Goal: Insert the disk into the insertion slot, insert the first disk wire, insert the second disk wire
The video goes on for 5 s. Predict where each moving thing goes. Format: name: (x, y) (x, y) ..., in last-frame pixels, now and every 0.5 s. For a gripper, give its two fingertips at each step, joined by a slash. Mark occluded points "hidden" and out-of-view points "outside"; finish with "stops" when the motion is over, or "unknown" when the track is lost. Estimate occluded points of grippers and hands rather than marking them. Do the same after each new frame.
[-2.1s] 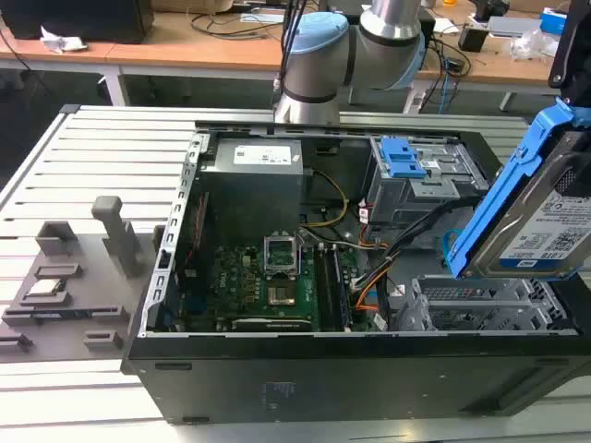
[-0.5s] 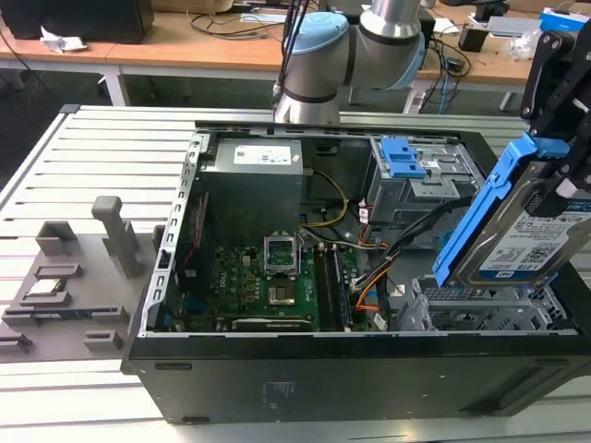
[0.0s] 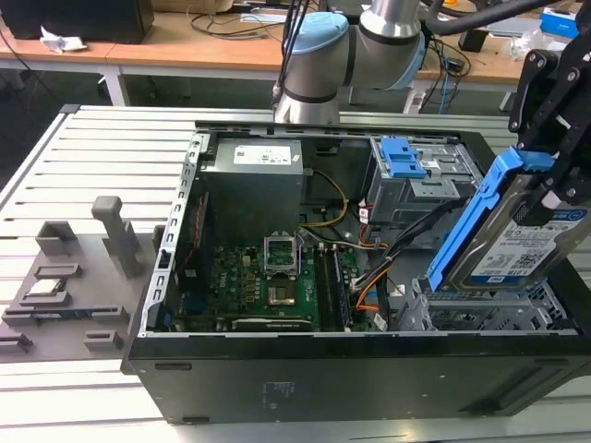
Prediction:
hard disk in blue caddy: (523, 224) (517, 229) (513, 232) (510, 237) (507, 242) (502, 250) (498, 258) (493, 266) (490, 273) (481, 286) (464, 314)
black two-finger gripper: (526, 221)/(523, 208) (521, 224)/(517, 211) (516, 226)/(513, 213) (513, 232)/(509, 219) (510, 237)/(506, 224) (503, 246)/(500, 233) (497, 254)/(494, 242) (490, 263)/(488, 250) (487, 268)/(483, 255) (486, 268)/(479, 253) (484, 266)/(470, 251)

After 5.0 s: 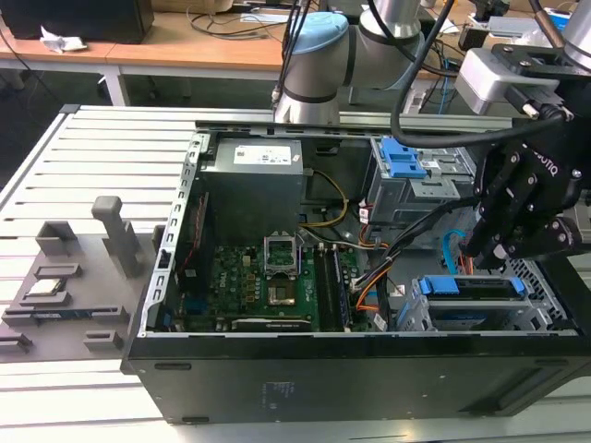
black two-finger gripper: (484, 266)/(470, 251) (481, 260)/(475, 253) (487, 259)/(483, 253) (502, 258)/(497, 251) (507, 250)/(502, 244) (497, 249)/(493, 243) (486, 250)/(482, 243) stops

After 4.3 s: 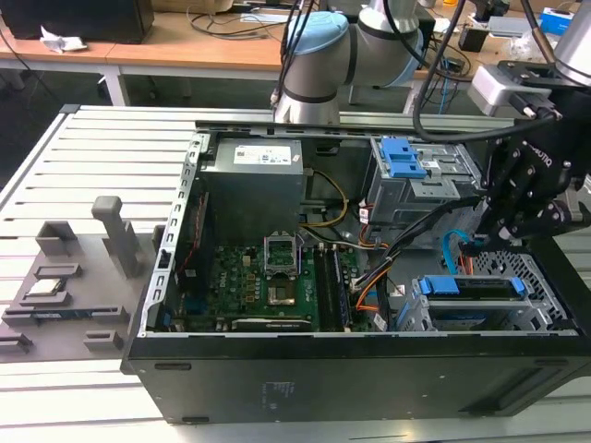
red and orange power cable with black connector: (474, 254) (474, 254) (474, 254) (474, 255) (476, 259) (479, 263) (479, 265) stops
black two-finger gripper: (486, 254)/(477, 240) (486, 254)/(479, 242) (487, 253)/(481, 245) (487, 253)/(483, 247) (489, 263)/(485, 257) (491, 273)/(487, 267) (492, 276)/(488, 270) (493, 279)/(489, 273) (493, 281)/(489, 276) stops

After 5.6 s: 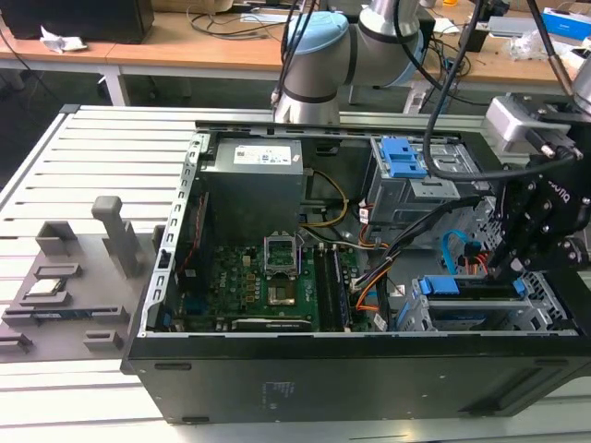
black two-finger gripper: (501, 281)/(493, 269) (511, 259)/(505, 251) (515, 251)/(510, 244) (515, 251)/(510, 244) (517, 253)/(507, 237) (507, 253)/(495, 235) (489, 254)/(477, 236) (475, 259)/(466, 240) (471, 258)/(464, 245) (470, 260)/(465, 252) (473, 269)/(468, 261)

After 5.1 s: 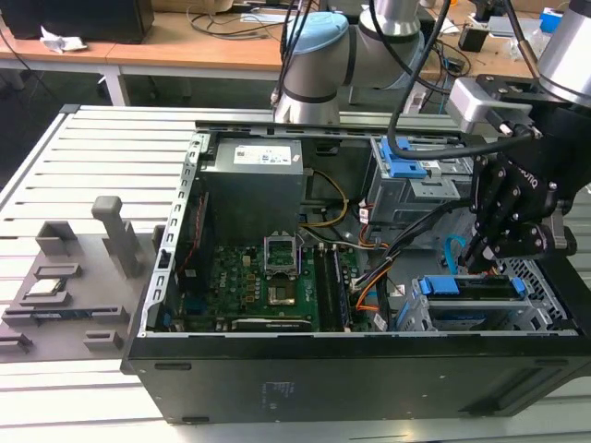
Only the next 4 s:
black two-finger gripper: (474, 270)/(468, 263) (475, 273)/(469, 266) (476, 276)/(470, 268) (477, 279)/(471, 271) (476, 281)/(471, 273) (475, 282)/(470, 275) (477, 275)/(473, 268) (481, 266)/(476, 258) (484, 257)/(480, 249)

